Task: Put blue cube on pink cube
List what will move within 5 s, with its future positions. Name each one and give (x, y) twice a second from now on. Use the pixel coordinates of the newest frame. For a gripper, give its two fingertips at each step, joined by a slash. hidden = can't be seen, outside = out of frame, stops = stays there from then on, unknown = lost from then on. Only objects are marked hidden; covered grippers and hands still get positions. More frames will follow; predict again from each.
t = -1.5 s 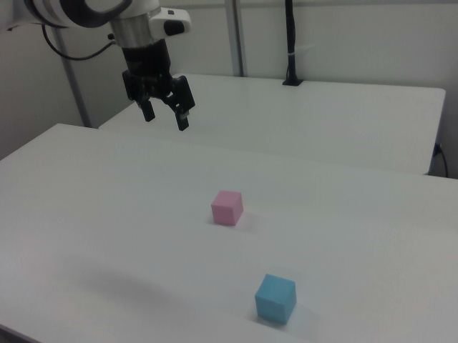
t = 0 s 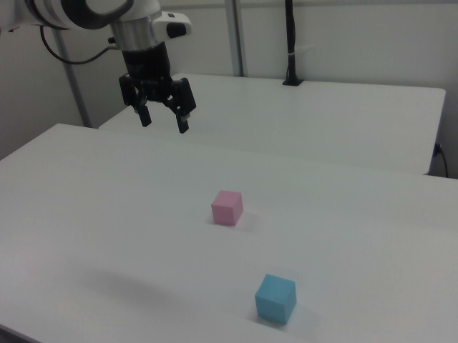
blue cube: (276, 299) (276, 299) (276, 299) (276, 299) (276, 299) (276, 299) (276, 299) (274, 298) (272, 297) (269, 295) (263, 282)
gripper: (184, 131)/(150, 125) (183, 133)/(149, 127) (183, 134)/(149, 128) (190, 139)/(155, 134) (230, 190)/(189, 183) (275, 253)/(235, 243) (299, 307)/(256, 293) (301, 305)/(259, 291) (292, 301)/(252, 286) (289, 298)/(254, 286) (282, 291)/(257, 282)

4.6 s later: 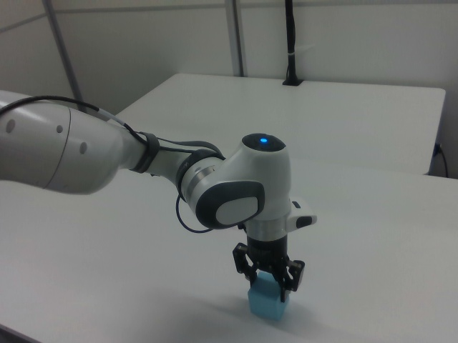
blue cube: (269, 295) (262, 280) (243, 243) (221, 203) (208, 174) (218, 176) (222, 180) (225, 185) stops
gripper: (286, 298)/(256, 288) (280, 286)/(254, 277) (256, 239)/(229, 231) (226, 195)/(201, 187) (221, 172)/(199, 165) (230, 178)/(210, 172) (231, 182)/(212, 177) (236, 187)/(217, 182) stops

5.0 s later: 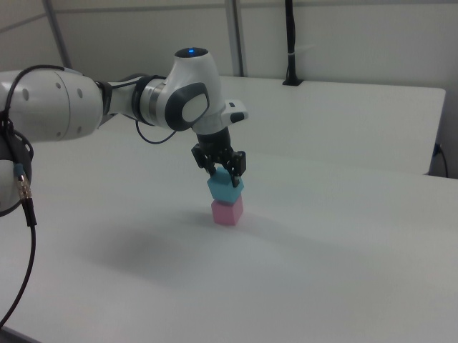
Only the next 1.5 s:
gripper: (237, 185)/(217, 181) (242, 187)/(214, 182) (241, 175)/(212, 169) (219, 144)/(190, 135)

